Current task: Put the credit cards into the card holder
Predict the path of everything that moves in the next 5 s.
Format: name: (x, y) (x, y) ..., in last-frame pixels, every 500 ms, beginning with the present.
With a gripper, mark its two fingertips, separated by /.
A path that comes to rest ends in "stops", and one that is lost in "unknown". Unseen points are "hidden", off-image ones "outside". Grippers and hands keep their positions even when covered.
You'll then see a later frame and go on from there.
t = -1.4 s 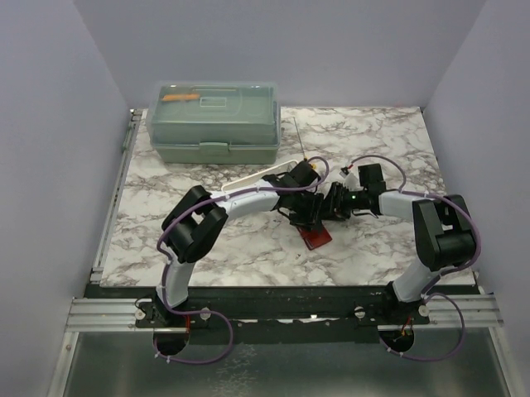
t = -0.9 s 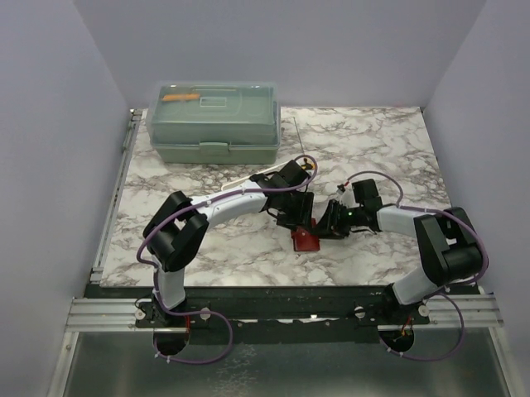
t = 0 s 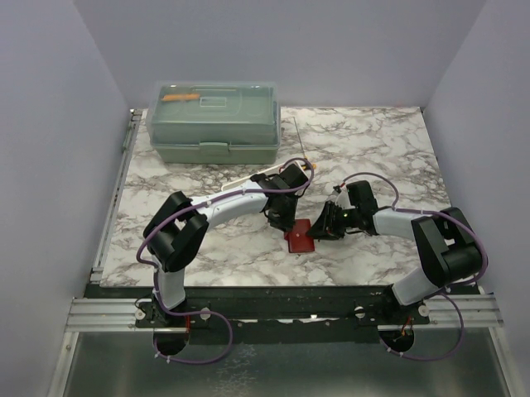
robot's left gripper: (287, 231)/(291, 231) (289, 230)/(292, 230) (287, 231)/(291, 231) (286, 233)/(286, 233) (290, 231)/(290, 231) (294, 235)/(294, 235) (295, 234)/(295, 234) (296, 235)/(296, 235) (298, 235)/(298, 235) (299, 235)/(299, 235) (281, 198)/(303, 204)
robot's right gripper: (307, 234)/(311, 236) (307, 234)/(310, 236) (306, 234)/(309, 236) (305, 234)/(309, 236) (304, 234)/(307, 236) (303, 234)/(307, 236) (303, 234)/(306, 236) (303, 234)/(306, 236) (303, 234)/(306, 236) (302, 234)/(307, 236) (286, 224)/(308, 225)

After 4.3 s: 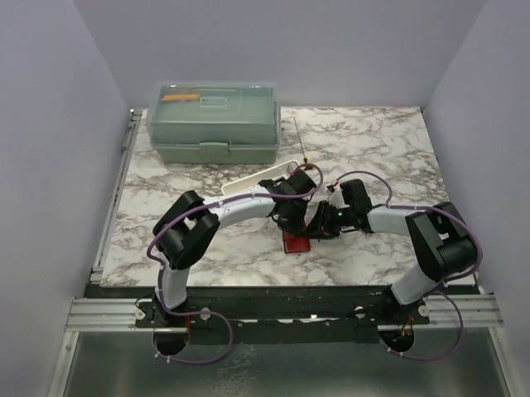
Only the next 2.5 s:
red card holder: (296, 237) (292, 237) (288, 237) (318, 231) (348, 225) (378, 219)
robot's left gripper: (299, 237)/(299, 237) (293, 226)/(304, 228) (244, 183)/(273, 188) (226, 196)/(255, 200) (221, 188)/(254, 193) (159, 138)/(192, 139)
robot's right gripper: (303, 234)/(306, 236) (300, 224)/(315, 228) (273, 230)/(300, 230) (352, 210)/(368, 218) (382, 170)/(410, 183) (436, 120)/(476, 128)

